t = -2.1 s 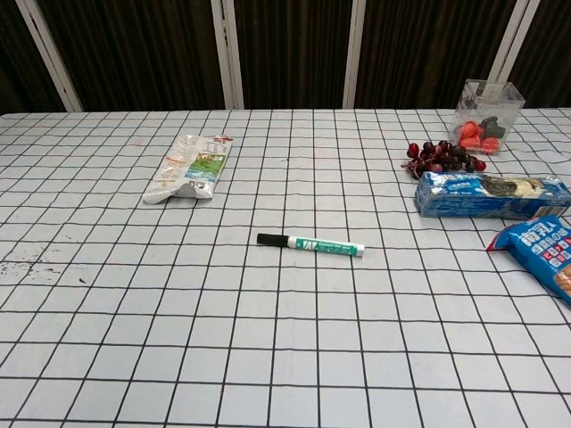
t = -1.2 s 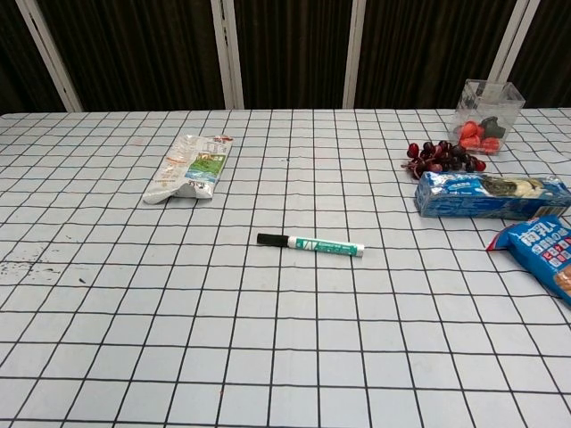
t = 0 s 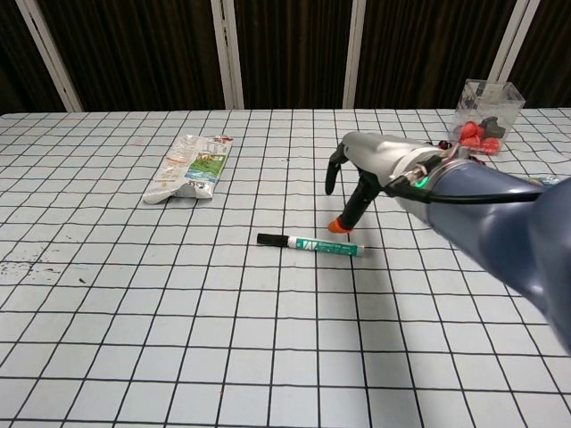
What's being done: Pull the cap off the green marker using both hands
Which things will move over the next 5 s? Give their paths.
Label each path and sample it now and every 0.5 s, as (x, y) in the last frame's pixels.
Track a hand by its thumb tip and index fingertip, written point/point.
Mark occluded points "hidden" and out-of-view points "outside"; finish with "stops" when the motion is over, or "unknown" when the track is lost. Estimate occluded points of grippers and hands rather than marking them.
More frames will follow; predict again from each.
green and white marker: (322, 246) (322, 246) (322, 246) (322, 248) (323, 248) (320, 249) (319, 248) (314, 239) (305, 212) (302, 160) (239, 143)
black marker cap: (272, 240) (272, 240) (272, 240) (272, 242) (273, 242) (270, 243) (268, 243) (261, 234) (246, 204) (231, 154) (159, 139)
right robot hand: (331, 226)/(328, 192) (330, 244)/(328, 221) (329, 255)/(329, 234) (332, 256)/(334, 240) (334, 257)/(337, 241) (332, 258)/(335, 242) (330, 257)/(334, 242) (326, 246)/(328, 231) (319, 220)/(322, 203) (319, 169)/(322, 150) (258, 152)/(262, 131)

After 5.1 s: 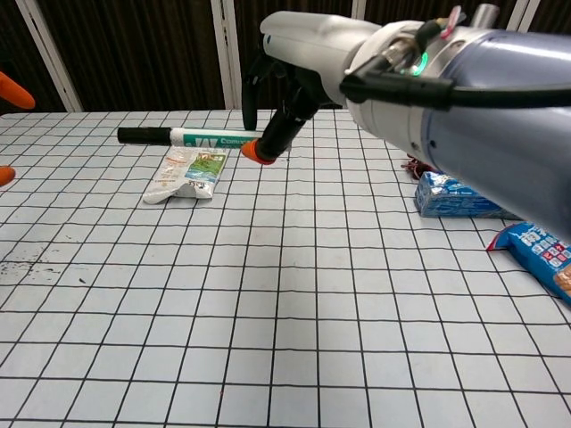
green and white marker: (226, 139) (187, 160) (183, 160) (179, 163) (182, 168) (188, 169) (192, 170) (191, 172) (189, 173) (233, 187) (288, 222)
black marker cap: (145, 136) (107, 156) (104, 156) (101, 159) (104, 164) (111, 165) (116, 166) (113, 165) (105, 163) (43, 179) (73, 241)
left robot hand: (11, 173)/(30, 103) (36, 165)/(51, 102) (53, 175)/(67, 121) (71, 177)/(83, 128) (92, 181)/(103, 136) (115, 185)/(123, 147) (119, 184)/(125, 152) (113, 181)/(117, 152) (105, 175)/(106, 151) (43, 190)/(43, 167) (48, 216)/(57, 154)
right robot hand: (245, 149)/(250, 128) (207, 168)/(214, 147) (201, 169)/(208, 149) (198, 172)/(205, 153) (200, 177)/(207, 157) (206, 178)/(213, 158) (210, 179)/(218, 160) (211, 181)/(218, 162) (211, 183)/(217, 164) (258, 197)/(263, 180) (308, 230)/(310, 214)

